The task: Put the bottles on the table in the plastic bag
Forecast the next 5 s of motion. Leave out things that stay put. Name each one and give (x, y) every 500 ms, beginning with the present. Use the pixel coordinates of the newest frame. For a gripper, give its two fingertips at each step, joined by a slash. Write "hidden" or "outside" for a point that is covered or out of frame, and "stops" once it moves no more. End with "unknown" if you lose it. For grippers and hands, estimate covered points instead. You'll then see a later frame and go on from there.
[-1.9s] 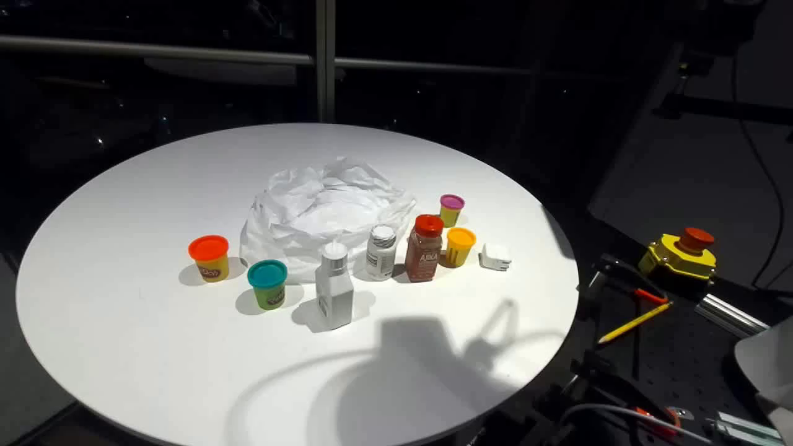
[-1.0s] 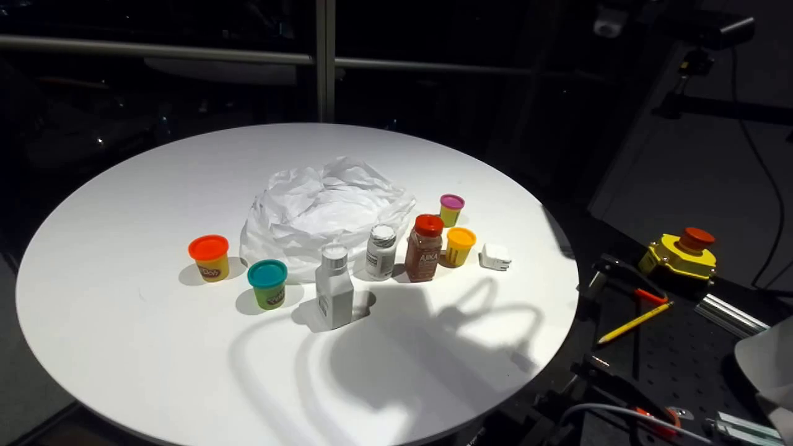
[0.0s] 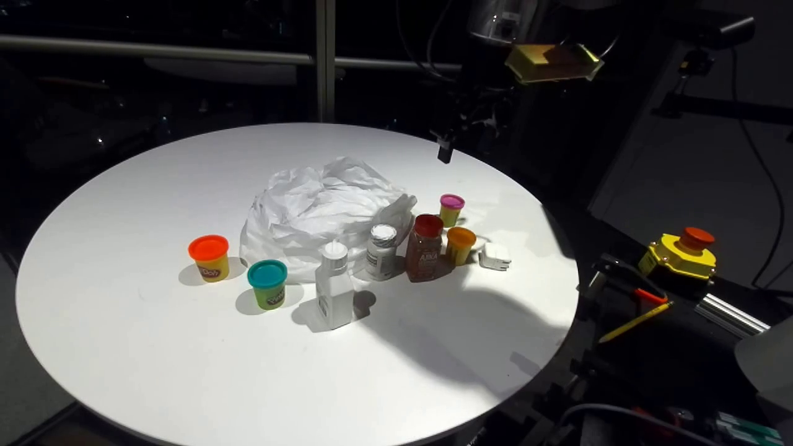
yellow tub with purple lid: (451, 211) (451, 211) (451, 211) (451, 211) (450, 208) (436, 175) (380, 181) (366, 196) (362, 202) stops
gripper: (481, 151)/(445, 161) (481, 177)/(445, 186) (475, 193)/(438, 199) (475, 199)/(439, 204) (463, 207)/(442, 209) (451, 173)/(429, 173) (391, 174)/(365, 175) (381, 192)/(358, 195) (381, 153)/(338, 153) (421, 132)/(376, 131) (463, 176)/(432, 189)

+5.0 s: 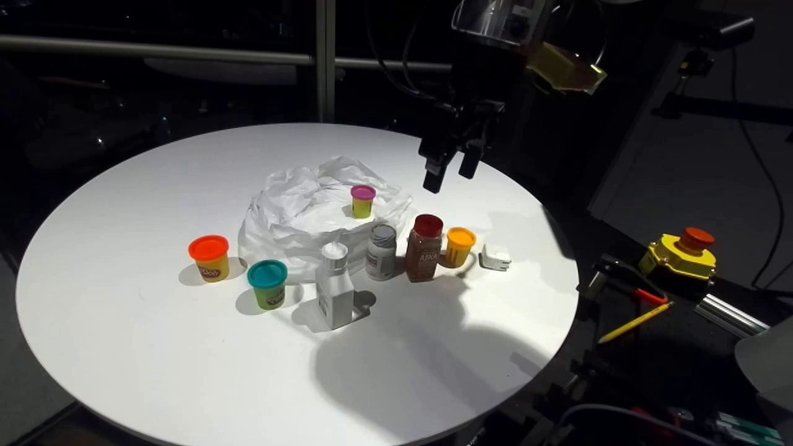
spice jar with red cap: (424, 248) (424, 248) (424, 248) (425, 247) (428, 245) (426, 223) (379, 170) (327, 168) (322, 178) (319, 188) (317, 192)
gripper: (463, 176)/(432, 189) (467, 204)/(444, 227) (452, 221)/(429, 245) (436, 212)/(411, 232) (432, 219)/(418, 230) (433, 198)/(415, 209) (384, 141)/(361, 149) (336, 145)/(311, 150) (332, 159)/(309, 164) (325, 162)/(294, 168) (344, 95)/(293, 92)

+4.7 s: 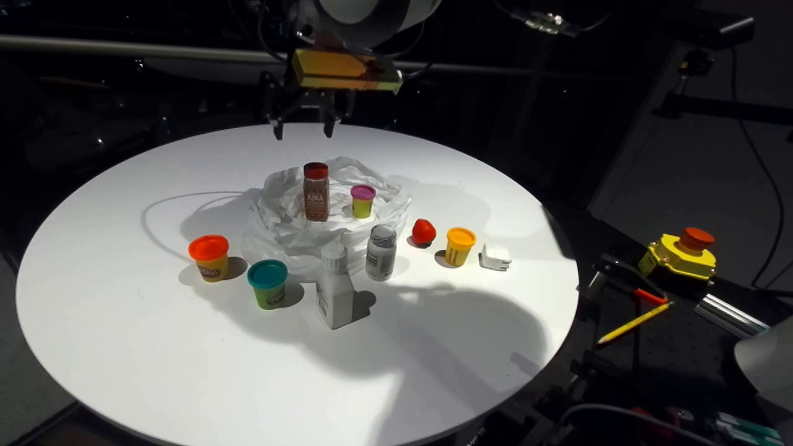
small white pill bottle: (382, 253) (382, 253) (382, 253) (382, 253) (382, 253) (382, 251) (385, 244) (386, 235) (361, 198) (348, 192) (344, 183)
gripper: (325, 133)/(280, 136) (379, 100)/(327, 97) (432, 190)/(384, 199) (422, 224)/(376, 236) (413, 235)/(371, 249) (399, 244)/(362, 257) (397, 235)/(377, 246) (402, 226)/(381, 241) (379, 183)/(353, 193) (359, 183)/(334, 189) (356, 175)/(333, 179)

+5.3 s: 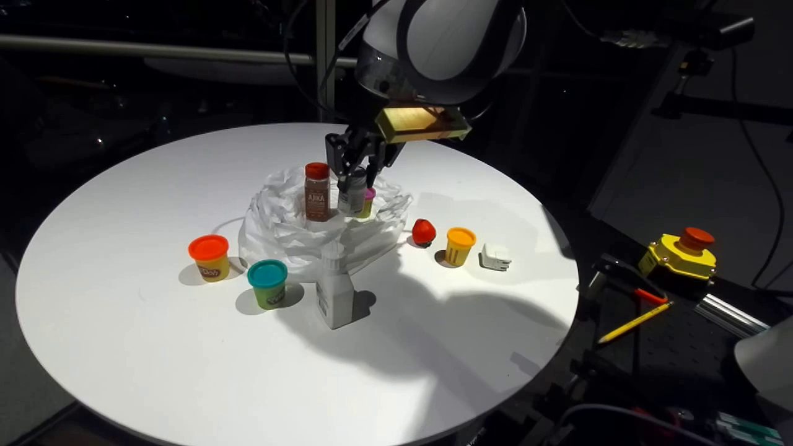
small white pill bottle: (352, 192) (362, 202) (369, 206) (365, 213) stops
gripper: (365, 185)/(343, 190) (374, 196)/(353, 201) (384, 201)/(362, 209) (380, 165)/(340, 174) (432, 167)/(401, 179) (443, 217)/(416, 234) (438, 219)/(410, 235) (440, 210)/(412, 225) (443, 217)/(415, 232) (440, 227)/(419, 238) (433, 224)/(418, 232)

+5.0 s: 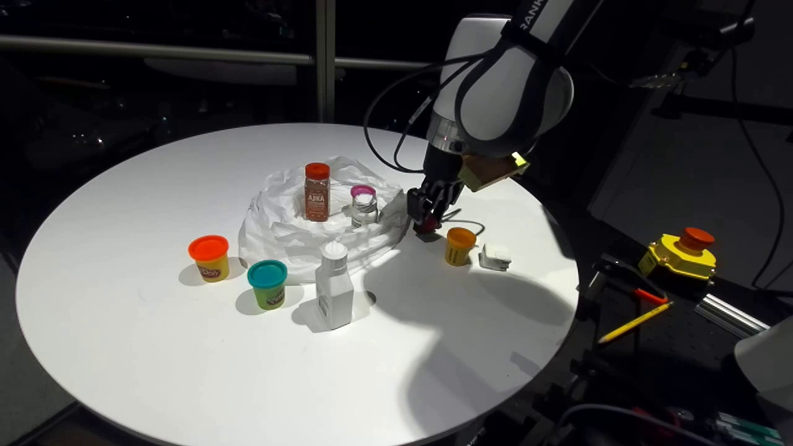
red toy strawberry: (425, 223) (398, 185) (362, 198) (325, 215) (317, 219) stops
gripper: (433, 224)/(418, 232) (410, 186)/(392, 192) (348, 192)/(324, 195) (339, 199)/(304, 204) (348, 131)/(302, 130) (455, 105)/(414, 108) (497, 174)/(463, 183) (491, 210)/(462, 222) (484, 226)/(458, 243) (479, 230)/(455, 249) (467, 236)/(450, 249)

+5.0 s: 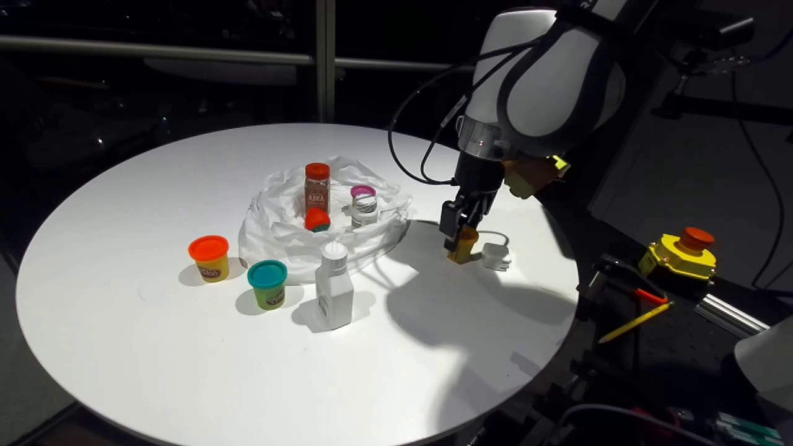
yellow tub with light orange lid: (462, 244) (452, 209) (409, 181) (365, 154) (351, 154) (330, 184) (326, 191) stops
gripper: (467, 236)/(450, 249) (454, 209)/(439, 217) (402, 134)/(382, 137) (365, 146)/(344, 148) (358, 154)/(338, 156) (365, 134)/(325, 134) (418, 99)/(379, 96) (508, 156)/(479, 162) (528, 193)/(516, 215) (520, 211)/(515, 239) (514, 232)/(508, 260)

